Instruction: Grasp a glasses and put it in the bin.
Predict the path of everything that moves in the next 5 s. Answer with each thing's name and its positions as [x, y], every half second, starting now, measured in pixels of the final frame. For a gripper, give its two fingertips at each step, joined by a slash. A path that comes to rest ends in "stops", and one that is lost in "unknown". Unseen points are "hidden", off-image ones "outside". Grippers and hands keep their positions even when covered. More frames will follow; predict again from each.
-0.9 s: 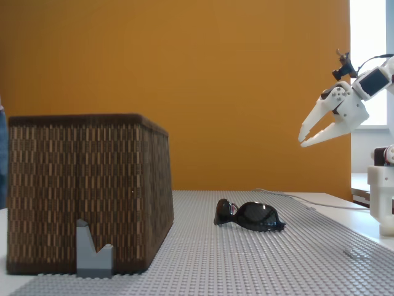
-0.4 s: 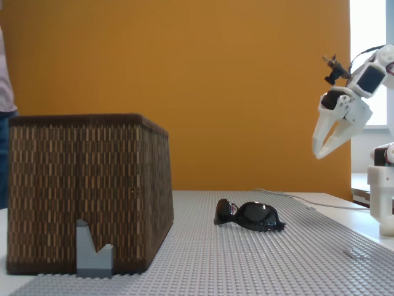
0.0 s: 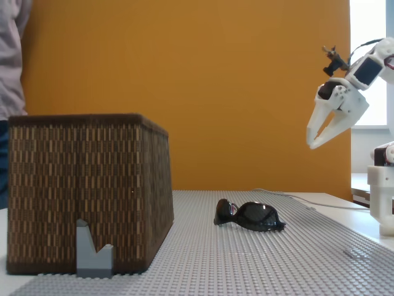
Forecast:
black sunglasses: [249, 216] [249, 216] [249, 216] [249, 216] [250, 215] [252, 212] [231, 175] [206, 120] [169, 98] [142, 101] hidden
gripper: [310, 147]/[310, 147] [311, 159]/[310, 159] [311, 183]/[308, 183] [293, 190]/[272, 196] [280, 203]/[254, 215] [255, 213]/[251, 215] [221, 165]/[221, 165] [201, 100]/[201, 100] [169, 61]/[169, 60] [148, 71]/[147, 64] [167, 99]/[149, 66]

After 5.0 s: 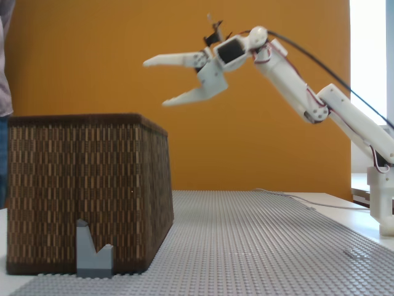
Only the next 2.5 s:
gripper: [167, 99]/[149, 66] [242, 36]/[241, 33] [301, 20]/[301, 20] [308, 74]/[308, 74] [305, 92]/[305, 92] [305, 100]/[305, 100]

